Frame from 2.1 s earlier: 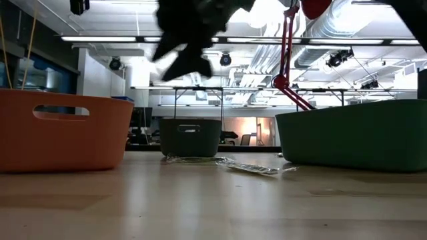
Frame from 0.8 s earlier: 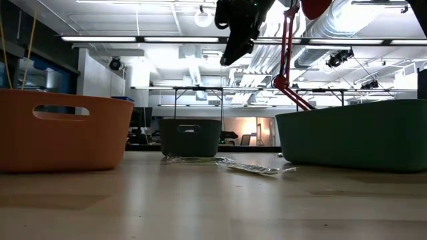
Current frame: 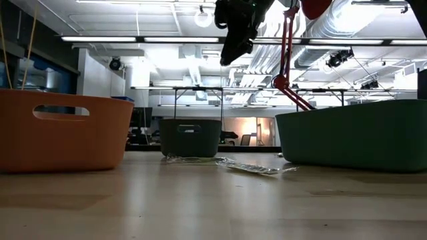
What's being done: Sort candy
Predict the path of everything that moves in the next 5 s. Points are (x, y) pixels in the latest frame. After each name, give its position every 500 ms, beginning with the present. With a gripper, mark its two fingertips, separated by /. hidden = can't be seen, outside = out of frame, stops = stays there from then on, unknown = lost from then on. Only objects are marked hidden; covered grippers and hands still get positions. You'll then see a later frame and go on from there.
clear-wrapped green candy: (198, 160) (198, 160) (198, 160) (198, 160) (198, 160) (199, 158) (140, 86) hidden hidden hidden hidden
robot's left gripper: outside outside (114, 69)/(117, 63) (109, 68)/(117, 51) (129, 31)/(138, 14) (144, 3)/outside outside outside stops
robot's right gripper: (222, 57)/(224, 64) (227, 59)/(228, 66) (231, 56)/(232, 62) (233, 66)/(233, 75) (209, 128)/(206, 127) (210, 172)/(210, 170) (149, 74)/(149, 74) (85, 62)/(90, 69) (195, 97)/(193, 105) (249, 152)/(253, 153) (229, 180)/(242, 176)

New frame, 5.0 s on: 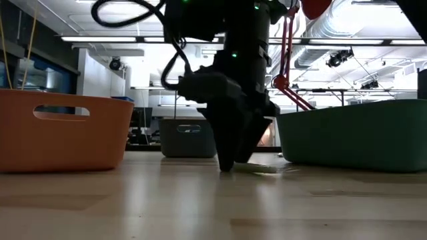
clear-wrapped yellowish candy: (257, 168) (193, 110) hidden hidden hidden hidden hidden hidden hidden hidden hidden
robot's right gripper: (229, 180)/(242, 176) (179, 115)/(179, 115) (110, 64)/(112, 66) (124, 63)/(133, 74) (263, 66)/(260, 75) outside outside outside (425, 66)/(426, 67) (182, 40)/(182, 40) (107, 64)/(109, 67)

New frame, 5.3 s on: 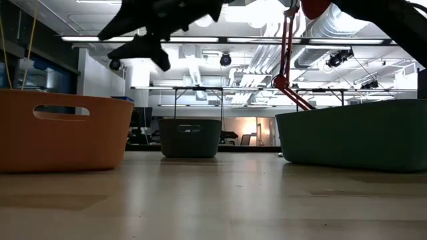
small wrapped candy: (282, 155) (282, 155) (282, 155) (276, 154) (255, 141) (176, 81) (129, 45) hidden hidden hidden hidden
orange plastic bin: (61, 131) (61, 131) (61, 131) (61, 131) (61, 131) (61, 131) (61, 131) (61, 131) (61, 131) (61, 131) (77, 133)
robot's left gripper: outside outside outside outside outside outside outside outside (114, 10)/(115, 9) (74, 107)/(74, 107) (95, 127)/(95, 127)
robot's right gripper: (101, 39)/(110, 55) (211, 100)/(218, 102) (266, 138)/(278, 137) (280, 159)/(294, 159) (258, 141)/(259, 142) (164, 47)/(165, 47) (111, 43)/(113, 52) (134, 47)/(143, 64) (233, 71)/(233, 71) (269, 50)/(269, 50) (302, 20)/(302, 20)

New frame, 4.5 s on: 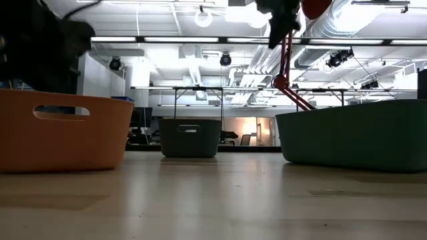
orange plastic bin: (61, 131) (77, 133) (92, 135) stops
green plastic bin: (360, 136) (360, 136) (360, 136) (360, 136) (355, 136) (351, 136) (348, 135) (288, 137) (280, 137) (271, 138) (263, 138)
robot's left gripper: (74, 107)/(74, 107) (95, 127)/(95, 127) (127, 118)/(127, 118) (142, 66)/(142, 66) (145, 44)/(145, 44) (146, 42)/(146, 42) (145, 36)/(145, 36) (145, 32)/(145, 32) (144, 31)/(144, 31) (144, 32)/(144, 32) (146, 27)/(146, 27)
robot's right gripper: (269, 50)/(269, 50) (302, 20)/(302, 20) (313, 9)/(313, 9) (349, 95)/(349, 95) outside (353, 110)/(353, 110) (287, 110)/(287, 110) (250, 127)/(250, 127) (235, 103)/(235, 103) (246, 94)/(246, 94) (272, 136)/(272, 136)

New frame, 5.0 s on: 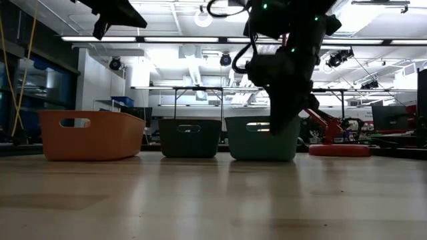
orange plastic bin: (92, 135) (92, 135) (93, 135) (115, 137) (120, 137) stops
robot's left gripper: (146, 27)/(146, 27) (109, 10)/(109, 10) (54, 126)/(54, 126) (107, 120)/(107, 120) (130, 51)/(130, 51) (123, 28)/(123, 28) (123, 34)/(123, 34) (123, 34)/(123, 34) (113, 37)/(113, 37) (105, 50)/(105, 50) (105, 53)/(105, 53)
robot's right gripper: (272, 136)/(272, 136) (263, 116)/(263, 116) (259, 96)/(259, 96) (283, 84)/(283, 84) (300, 83)/(300, 83) (305, 42)/(305, 42) (303, 40)/(303, 40) (299, 71)/(299, 71) (309, 107)/(309, 107) (318, 127)/(318, 127) (329, 89)/(329, 89)

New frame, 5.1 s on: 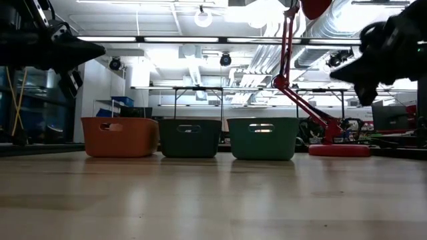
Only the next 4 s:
robot's right gripper: (330, 79)/(330, 79) (330, 64)/(330, 64) stops

